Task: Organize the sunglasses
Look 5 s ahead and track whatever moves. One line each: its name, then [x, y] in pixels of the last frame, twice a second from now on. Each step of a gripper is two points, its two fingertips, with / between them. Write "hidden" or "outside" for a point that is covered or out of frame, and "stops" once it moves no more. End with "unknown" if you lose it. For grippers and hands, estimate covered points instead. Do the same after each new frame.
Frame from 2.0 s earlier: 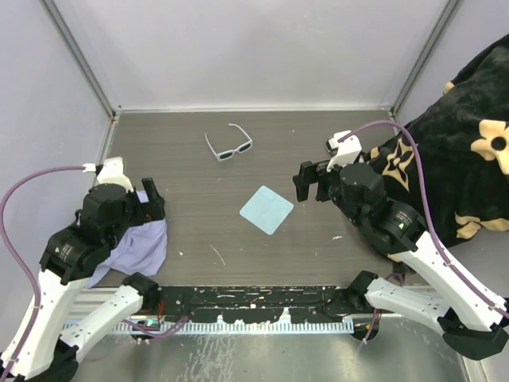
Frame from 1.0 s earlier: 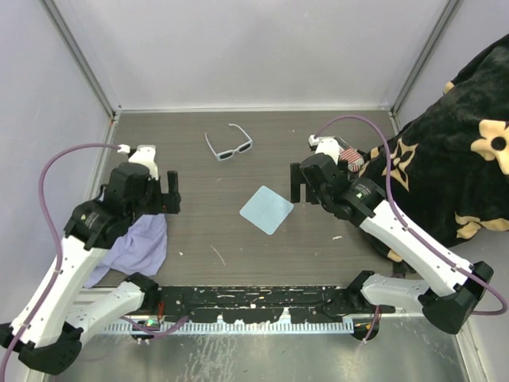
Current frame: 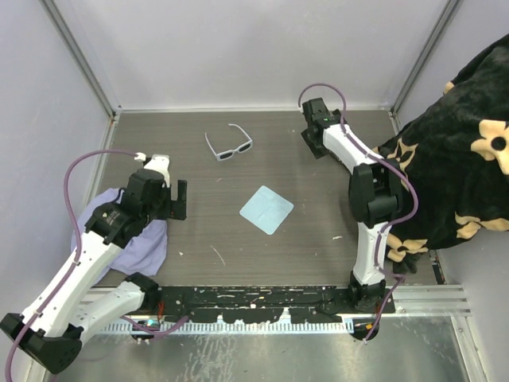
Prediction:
flag-print glasses case: [345, 154] [345, 154] [345, 154] [345, 154] [345, 154] hidden [293, 119] [261, 161] [245, 176] [236, 178] [226, 179]
robot's left gripper: [153, 202]/[185, 205] [154, 201]/[186, 203] [155, 201]/[187, 203] [157, 201]/[188, 204] [158, 202]/[189, 205] [154, 201]/[186, 203] [157, 194]/[189, 194] [158, 194]/[186, 198] [190, 181]/[207, 198] [208, 172]/[220, 193] [214, 171]/[221, 195]
robot's right gripper: [327, 153]/[349, 138] [330, 156]/[348, 139] [333, 159]/[350, 141] [337, 161]/[354, 143] [339, 160]/[352, 147] [337, 149]/[350, 137] [288, 120]/[306, 112] [252, 163]/[264, 156] [242, 179]/[246, 166] [228, 191]/[228, 175] [224, 188]/[224, 170]

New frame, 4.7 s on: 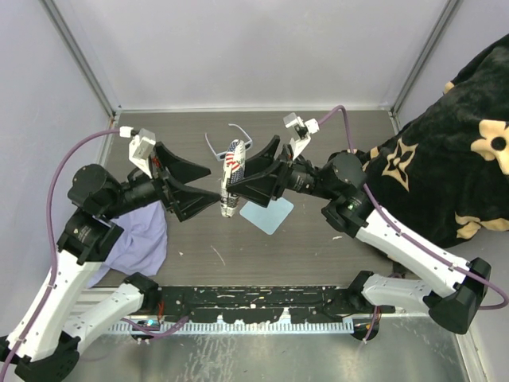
flag-print glasses case: [232, 179] [220, 179] [214, 179] [214, 180] [213, 178] [213, 176] [212, 178] [211, 185] [210, 194] [209, 193] [208, 188]
robot's left gripper: [211, 171]/[220, 194] [216, 172]/[220, 196] [216, 178]/[217, 195] [216, 178]/[216, 195] [216, 176]/[217, 192] [215, 175]/[217, 190] [215, 176]/[217, 191] [213, 176]/[215, 198] [210, 182]/[208, 208] [214, 183]/[212, 203] [213, 184]/[213, 202]
robot's right gripper: [228, 186]/[229, 170] [214, 189]/[214, 170] [210, 191]/[207, 170] [212, 190]/[210, 167] [218, 185]/[218, 157] [214, 185]/[215, 162] [213, 183]/[214, 164] [212, 191]/[213, 172] [215, 200]/[211, 178] [211, 199]/[209, 177] [211, 196]/[210, 175]

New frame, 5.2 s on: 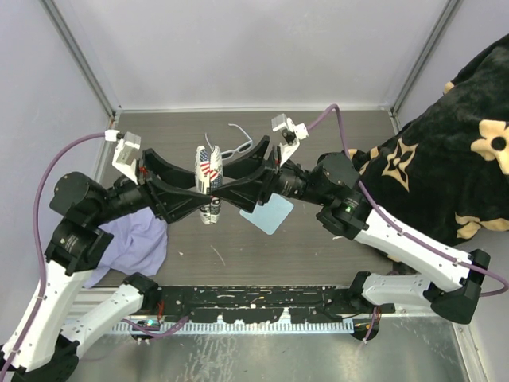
flag-print glasses case: [208, 185] [212, 172] [214, 166] [228, 168] [244, 180] [237, 191] [219, 202] [216, 200] [213, 194] [204, 189] [203, 198]
robot's left gripper: [208, 178]/[213, 194] [200, 167]/[213, 175] [195, 168]/[212, 175] [189, 172]/[212, 183] [168, 179]/[195, 179] [185, 182]/[208, 180] [198, 194]/[214, 193] [206, 196]/[208, 196] [204, 195]/[205, 195] [188, 185]/[189, 185] [188, 197]/[190, 197]
robot's right gripper: [212, 187]/[217, 169] [214, 167]/[229, 156] [214, 165]/[231, 156] [225, 168]/[243, 157] [253, 190]/[265, 167] [233, 212]/[232, 192] [223, 213]/[220, 196] [222, 210]/[219, 193] [224, 213]/[220, 191] [237, 214]/[250, 179] [260, 228]/[287, 215]

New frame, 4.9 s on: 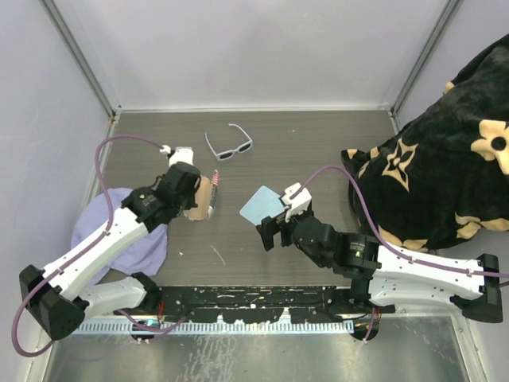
flag-print glasses case: [201, 197] [213, 207] [217, 210] stops
light blue cleaning cloth: [266, 210] [266, 210] [266, 210] [266, 210] [266, 210] [266, 210] [266, 210] [266, 210] [267, 210] [271, 212] [278, 223]
robot's left gripper: [187, 195]/[188, 195] [197, 204]/[198, 204] [202, 208]/[204, 208] [200, 210]/[204, 211] [188, 205]/[208, 206] [185, 211]/[208, 211] [184, 221]/[206, 221] [182, 224]/[205, 224] [183, 225]/[205, 224] [190, 227]/[206, 228] [206, 231]/[217, 232]
robot's right gripper: [257, 226]/[284, 210] [268, 231]/[295, 225] [265, 238]/[292, 231] [266, 235]/[293, 230] [271, 221]/[299, 219] [281, 204]/[306, 202] [281, 200]/[299, 198] [282, 204]/[296, 202] [283, 205]/[290, 204] [289, 209]/[289, 209] [292, 229]/[292, 229]

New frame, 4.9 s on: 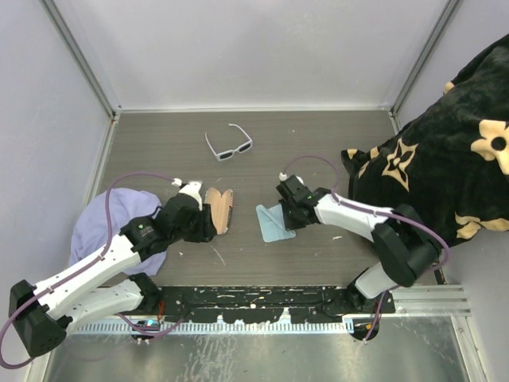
light blue cleaning cloth: [276, 221] [288, 232] stops
robot's left gripper: [204, 230]/[216, 231] [216, 235]/[228, 237] [244, 228]/[256, 231] [263, 228]/[272, 230] [260, 220]/[271, 221] [254, 220]/[264, 222] [252, 221]/[262, 222] [248, 220]/[258, 221] [260, 212]/[271, 214] [264, 215]/[276, 218] [266, 214]/[276, 218]
robot's right gripper: [289, 227]/[289, 227] [303, 238]/[310, 239] [306, 217]/[322, 220] [307, 213]/[319, 214] [309, 217]/[320, 218] [306, 218]/[316, 219] [305, 219]/[314, 219] [306, 219]/[308, 219] stops

